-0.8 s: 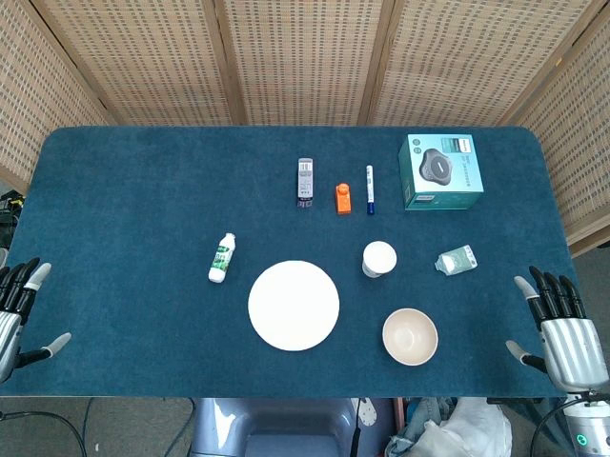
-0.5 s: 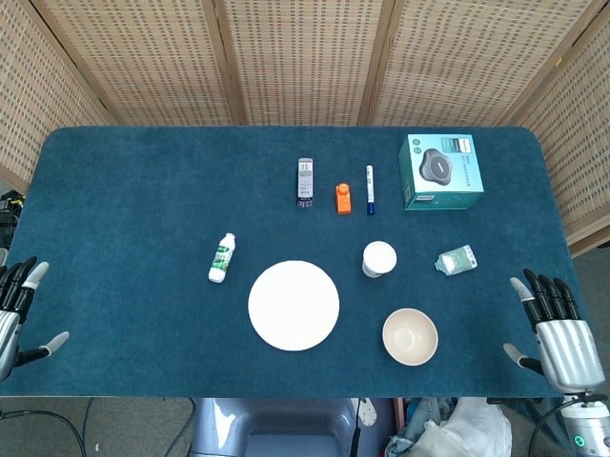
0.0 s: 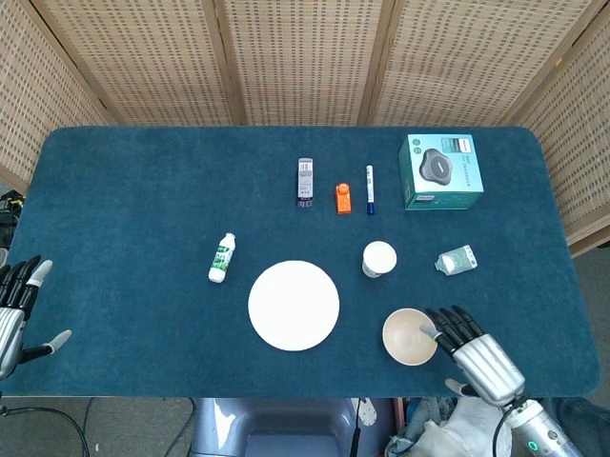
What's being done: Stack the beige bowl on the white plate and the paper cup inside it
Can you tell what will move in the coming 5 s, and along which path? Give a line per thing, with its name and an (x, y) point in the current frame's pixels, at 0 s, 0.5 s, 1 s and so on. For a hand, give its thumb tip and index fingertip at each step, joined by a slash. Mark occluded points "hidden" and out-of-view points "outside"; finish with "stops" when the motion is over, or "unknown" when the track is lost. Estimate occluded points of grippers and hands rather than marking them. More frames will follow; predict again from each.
beige bowl: (410, 336) (409, 335) (399, 333) (365, 321) (314, 301) (288, 293) (291, 297) (295, 300) stops
left robot hand: (71, 331)/(51, 262) (66, 328)/(42, 258) (63, 327)/(37, 256) (62, 326)/(37, 255) (62, 325)/(38, 253) (63, 323)/(40, 251) (64, 322)/(41, 250) stops
right robot hand: (447, 382)/(421, 327) (427, 372)/(408, 334) (411, 361)/(400, 337) (387, 342)/(379, 325) (337, 320)/(327, 304) (308, 311)/(297, 294) (310, 316)/(291, 292) (337, 311)/(311, 277) (371, 297)/(352, 260) (390, 288)/(380, 254) (380, 274)/(375, 251)

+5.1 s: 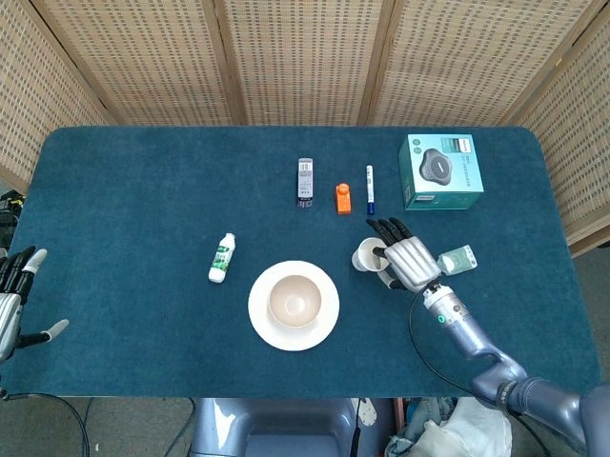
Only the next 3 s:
white paper cup: (371, 255) (324, 274) (290, 298) (295, 299) stops
right robot hand: (378, 271)/(374, 250) (338, 292)/(327, 269) (302, 312)/(287, 294) (310, 316)/(294, 299) (346, 315)/(329, 281) (383, 313)/(364, 262) (405, 312)/(385, 251)

